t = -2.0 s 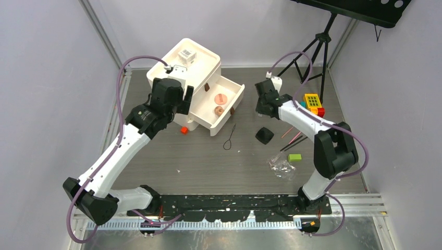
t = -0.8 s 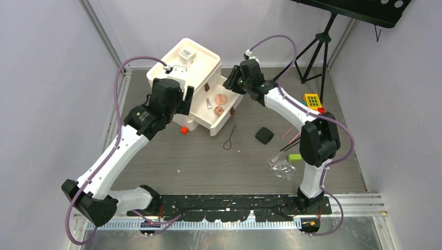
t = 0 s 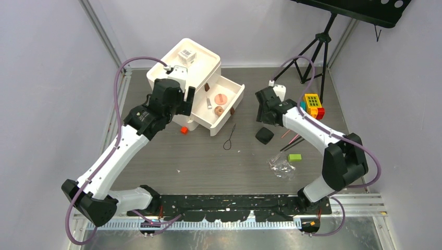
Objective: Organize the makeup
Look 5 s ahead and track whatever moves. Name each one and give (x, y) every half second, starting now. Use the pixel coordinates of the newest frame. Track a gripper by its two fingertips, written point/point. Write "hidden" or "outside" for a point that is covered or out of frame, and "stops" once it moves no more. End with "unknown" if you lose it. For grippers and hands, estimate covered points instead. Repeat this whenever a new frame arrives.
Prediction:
black square compact: (264, 135) (264, 135) (264, 135) (264, 136) (262, 139) (261, 142) (261, 142) (260, 141) (257, 126) (242, 93) (229, 88)
robot's left gripper: (167, 97)/(188, 102) (168, 98)/(189, 102) (173, 99)/(192, 103) (195, 112)/(213, 118) (197, 116)/(215, 121) (197, 117)/(215, 122) (196, 116)/(214, 122) (193, 115)/(211, 121) (178, 99)/(200, 107) (171, 99)/(193, 106) (170, 100)/(193, 106)
robot's right gripper: (263, 119)/(275, 121) (261, 123)/(278, 129) (263, 122)/(279, 127) (258, 127)/(274, 131) (253, 137)/(270, 140) (254, 136)/(272, 140) (253, 137)/(270, 142) (255, 138)/(269, 142) (253, 125)/(268, 129) (235, 83)/(250, 87) (221, 83)/(235, 84)

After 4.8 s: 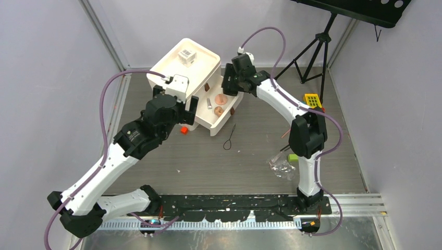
thin coral makeup pencil: (287, 132) (287, 132) (287, 132) (287, 132) (287, 132) (287, 132) (287, 132) (287, 132) (284, 131) (273, 128) (247, 110)
robot's right gripper: (223, 85)/(237, 88) (218, 86)/(232, 83) (217, 89)/(228, 81) (216, 96)/(227, 84) (224, 78)/(241, 72) (281, 109)/(298, 117) (286, 127)/(297, 134) (284, 128)/(291, 132) (286, 128)/(287, 129) (277, 125)/(278, 125) (259, 110)/(260, 110)

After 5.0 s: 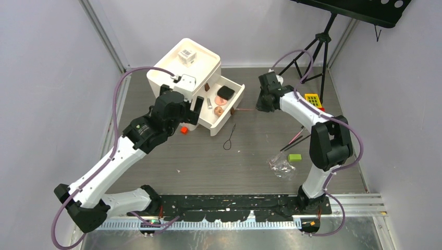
thin coral makeup pencil: (246, 109) hidden (251, 86) (254, 87) (256, 88) (257, 88) (259, 94) (258, 133) (258, 138) (259, 139) (261, 138)
robot's right gripper: (259, 109)/(259, 109) (254, 96)/(255, 97) (262, 70)/(272, 73) (252, 86)/(262, 88) (252, 87)/(260, 88) (256, 88)/(259, 88) (260, 93)/(260, 93) (258, 133)/(260, 133) (259, 136)/(260, 136) (262, 136)/(262, 136) (266, 131)/(267, 131)

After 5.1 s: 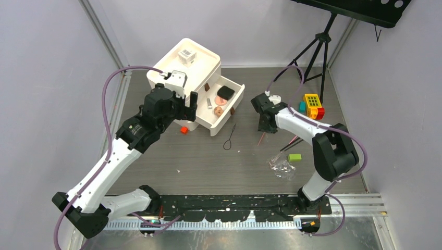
thin coral makeup pencil: (262, 138) (262, 138) (263, 139) (259, 136) (235, 136) (218, 137) (214, 138) stops
pink makeup brush: (294, 138) (294, 138) (294, 138) (294, 138) (294, 138) (294, 138) (294, 138) (294, 138) (294, 138) (292, 136) (280, 136)
robot's right gripper: (265, 130)/(269, 131) (265, 131)/(270, 132) (266, 131)/(267, 131) (267, 129)/(267, 129) (261, 109)/(262, 109) (261, 123)/(266, 125) (294, 133)/(300, 136) (299, 131)/(303, 135) (299, 131)/(303, 134) (297, 131)/(299, 132) (281, 131)/(282, 132)

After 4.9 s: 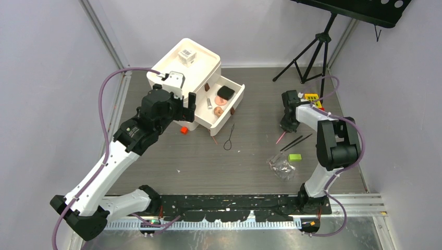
pink makeup brush: (282, 135) (272, 138) (259, 131) (239, 119) (218, 107) (213, 105) stops
robot's left gripper: (173, 99)/(195, 105) (173, 99)/(195, 105) (173, 99)/(195, 105) (170, 100)/(192, 105) (169, 100)/(191, 105) (163, 100)/(186, 104) (160, 99)/(183, 102) (157, 98)/(181, 101) stops
robot's right gripper: (286, 131)/(286, 131) (275, 133)/(275, 133) (271, 121)/(272, 121) (234, 86)/(234, 87) (217, 89)/(226, 93) (216, 123)/(224, 120) (227, 136)/(234, 133) (227, 141)/(236, 137) (211, 147)/(219, 140) (213, 146)/(225, 141) (221, 138)/(232, 135)

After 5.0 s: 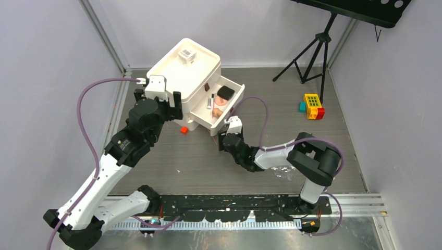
thin coral makeup pencil: (213, 138) hidden hidden hidden (216, 147) hidden hidden (251, 160) (249, 160) (253, 159) (262, 160)
robot's right gripper: (220, 138)/(231, 135) (214, 142)/(223, 138) (211, 140)/(217, 137) (212, 140)/(213, 139) (225, 153)/(226, 153) (250, 159)/(250, 159) (248, 156)/(254, 155) (247, 155)/(253, 155) (247, 154)/(247, 154) (251, 151)/(251, 151) (250, 134)/(250, 134)

